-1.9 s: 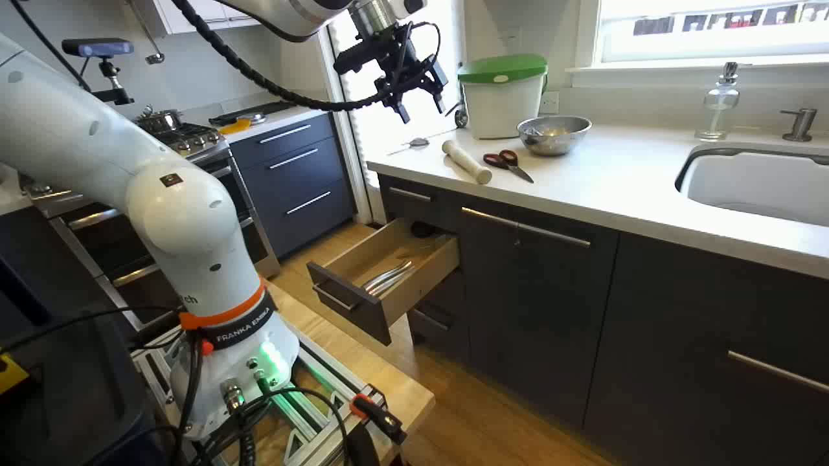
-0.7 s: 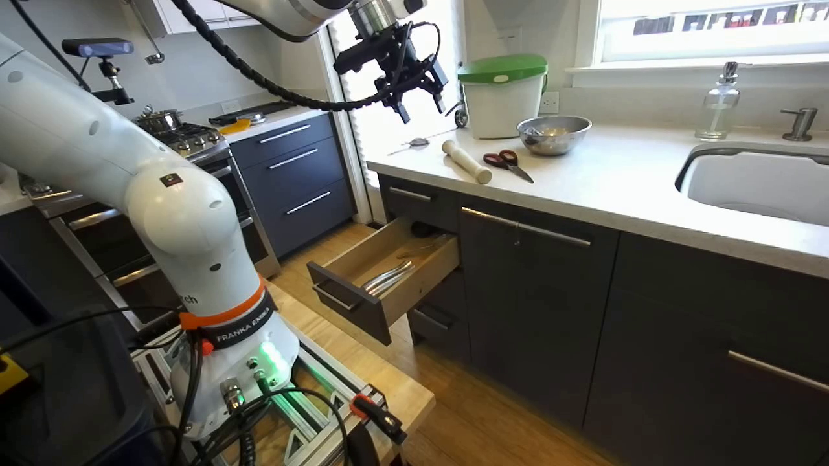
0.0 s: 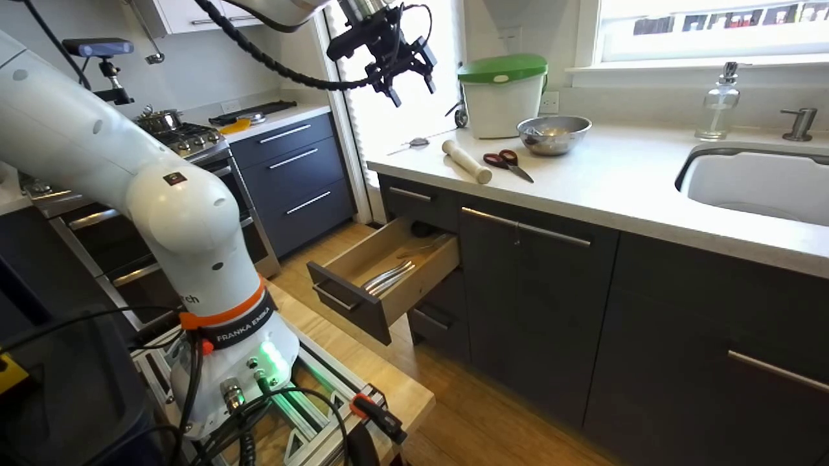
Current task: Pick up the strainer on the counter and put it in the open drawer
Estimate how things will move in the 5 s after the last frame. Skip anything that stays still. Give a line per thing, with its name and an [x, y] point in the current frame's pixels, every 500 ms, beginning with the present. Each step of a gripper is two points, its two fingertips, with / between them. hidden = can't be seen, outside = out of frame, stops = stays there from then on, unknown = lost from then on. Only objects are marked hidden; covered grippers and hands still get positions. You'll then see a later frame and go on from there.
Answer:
gripper: [434, 93]/[402, 106] [400, 82]/[372, 89] [407, 93]/[384, 92] [407, 90]/[384, 88] [397, 109]/[379, 102] [395, 129]/[383, 120] [400, 136]/[389, 129] [405, 143]/[394, 137] [409, 147]/[403, 144] stops

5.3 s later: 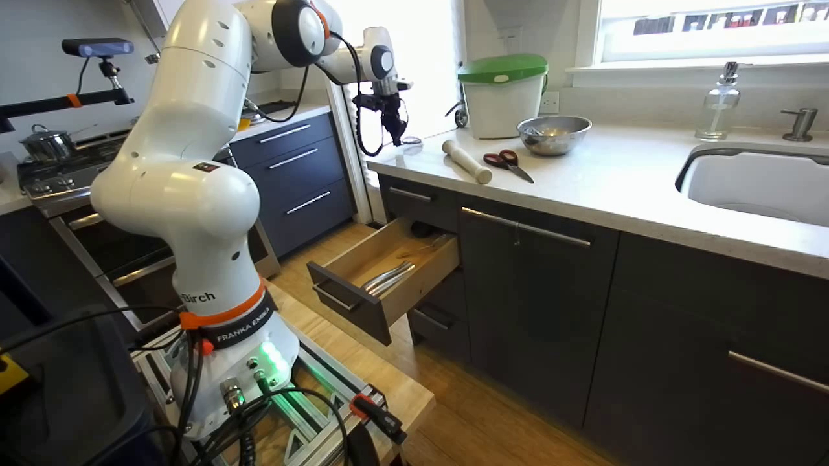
small metal strainer: [403, 142] [390, 152] [378, 161] [367, 171] [366, 190] [365, 210] [370, 222] [376, 233] [381, 245] [387, 252] [393, 260]
gripper: [399, 145]/[397, 144] [388, 143]/[386, 142] [377, 157]/[375, 156] [367, 174]/[364, 172] [355, 186]/[351, 184] [362, 208]/[359, 206] [364, 208]/[361, 206] [367, 223]/[365, 221] [378, 244]/[376, 242] [386, 250]/[384, 247] [400, 253]/[399, 250]

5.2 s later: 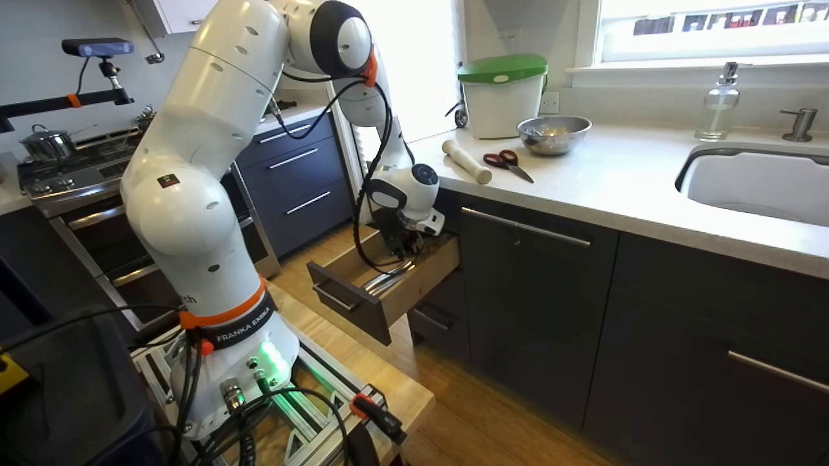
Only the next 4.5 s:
small metal strainer: [395, 263] [394, 263] [393, 263] [380, 265] [365, 275] [355, 284] [349, 288] [344, 290] [345, 273] [350, 239]
wooden drawer with dark front: [385, 274] [382, 276] [380, 278] [378, 279] [377, 280] [375, 281] [372, 283] stops
gripper: [403, 253]/[401, 251] [403, 260]/[400, 253] [399, 265]/[386, 248] [384, 263]/[367, 243] [366, 278]/[349, 257] [353, 290]/[338, 268] [335, 299]/[322, 275] [326, 300]/[313, 275] [341, 285]/[326, 261] [354, 245]/[337, 222]

